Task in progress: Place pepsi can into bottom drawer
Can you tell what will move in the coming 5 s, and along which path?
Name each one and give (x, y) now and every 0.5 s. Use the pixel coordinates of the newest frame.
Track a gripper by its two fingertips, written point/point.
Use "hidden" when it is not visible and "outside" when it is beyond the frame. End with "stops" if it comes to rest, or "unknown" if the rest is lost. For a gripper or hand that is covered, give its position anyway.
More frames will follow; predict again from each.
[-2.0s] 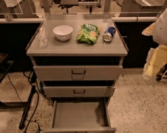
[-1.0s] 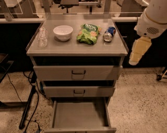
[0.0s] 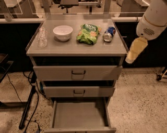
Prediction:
robot gripper with yellow fingers: (128, 62)/(139, 31) (125, 59)/(140, 33) (121, 56)/(141, 34) (118, 53)/(143, 35) (116, 48)/(146, 35) (110, 47)/(141, 37) (104, 43)/(136, 36) (102, 41)/(134, 36) (99, 35)/(130, 32) (97, 32)/(127, 29) (96, 31)/(126, 29)

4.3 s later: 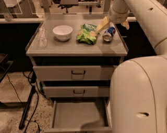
blue pepsi can: (109, 34) (109, 34) (109, 34) (109, 34) (109, 34) (110, 34) (112, 34) (111, 33) (111, 33) (111, 31) (113, 29)
robot gripper with yellow fingers: (97, 32)/(128, 29) (96, 32)/(127, 29) (96, 31)/(125, 29) (96, 32)/(124, 30) (96, 34)/(123, 32) (97, 35)/(122, 34) (100, 37)/(120, 35) (103, 37)/(117, 36) (105, 37)/(116, 36) (105, 35)/(117, 34) (107, 33)/(119, 32)

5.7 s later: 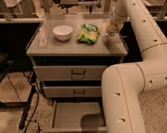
blue pepsi can: (113, 28) (117, 26) (122, 24) (124, 23) (123, 24) (123, 25) (120, 29) (121, 31) (123, 38) (122, 42) (121, 52)
robot gripper with yellow fingers: (106, 32)/(119, 31) (111, 30)/(123, 29) (115, 28)/(128, 27) (118, 27)/(130, 26) (117, 28)/(129, 27) (117, 29)/(128, 27) (115, 32)/(126, 30) (116, 35)/(127, 33) (117, 43)/(129, 40) (117, 47)/(128, 44) (115, 57)/(127, 55)

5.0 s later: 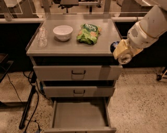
blue pepsi can: (121, 52) (116, 68) (115, 74) (109, 86) (108, 88) (102, 96) (99, 99) (95, 109) (94, 112) (91, 114) (88, 116)
robot gripper with yellow fingers: (115, 57)/(127, 55) (111, 73)/(122, 71) (109, 78)/(121, 76) (103, 90)/(115, 88) (102, 92)/(114, 91) (96, 99)/(107, 99) (94, 102)/(105, 101) (90, 110)/(101, 112) (89, 113)/(99, 115) (86, 115)/(95, 118) (83, 115)/(92, 119)

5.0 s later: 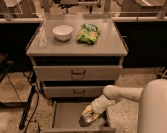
blue pepsi can: (88, 116) (88, 116) (87, 117) (86, 118) (85, 120) (85, 121) (84, 120) (83, 119) (84, 117) (83, 118) (81, 119)
robot gripper with yellow fingers: (83, 115)/(92, 119) (83, 115)/(92, 119) (82, 115)/(91, 121) (82, 116)/(90, 122) (81, 117)/(89, 124) (81, 118)/(88, 125) (80, 118)/(87, 124) (80, 116)/(86, 123) (81, 114)/(86, 122) (80, 115)/(85, 123) (78, 116)/(84, 124)

